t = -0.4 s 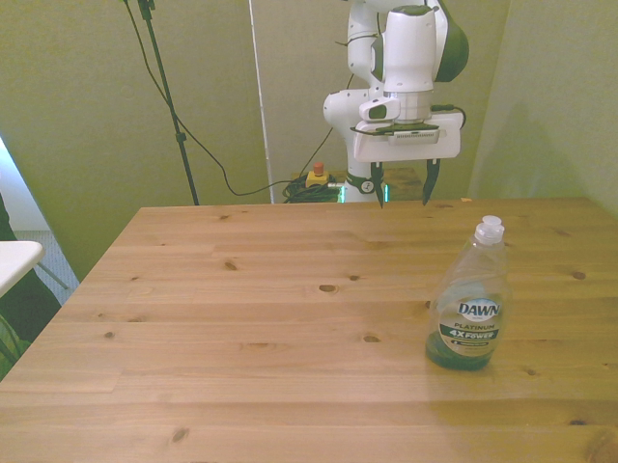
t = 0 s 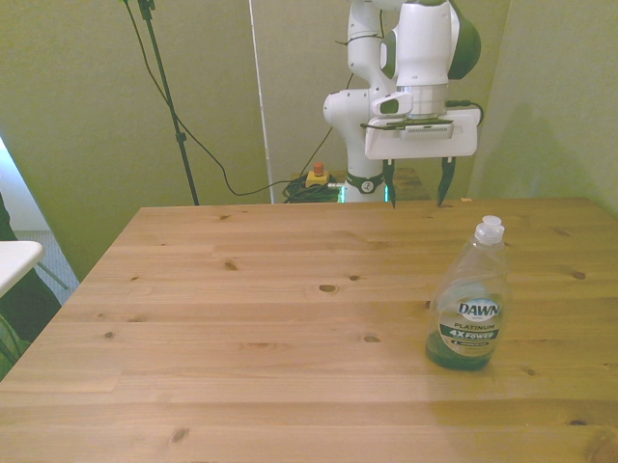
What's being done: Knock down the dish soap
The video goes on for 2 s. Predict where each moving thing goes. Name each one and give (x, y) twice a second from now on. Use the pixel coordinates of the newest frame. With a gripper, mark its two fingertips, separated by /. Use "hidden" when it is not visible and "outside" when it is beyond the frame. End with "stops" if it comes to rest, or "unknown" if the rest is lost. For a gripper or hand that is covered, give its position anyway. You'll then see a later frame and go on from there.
clear Dawn dish soap bottle: (470, 304) (470, 304) (470, 304) (470, 304) (477, 330)
robot gripper: (394, 208)/(439, 206) (422, 211)/(474, 209) (453, 236)/(490, 235) (463, 259)/(476, 259) (477, 301)/(483, 301)

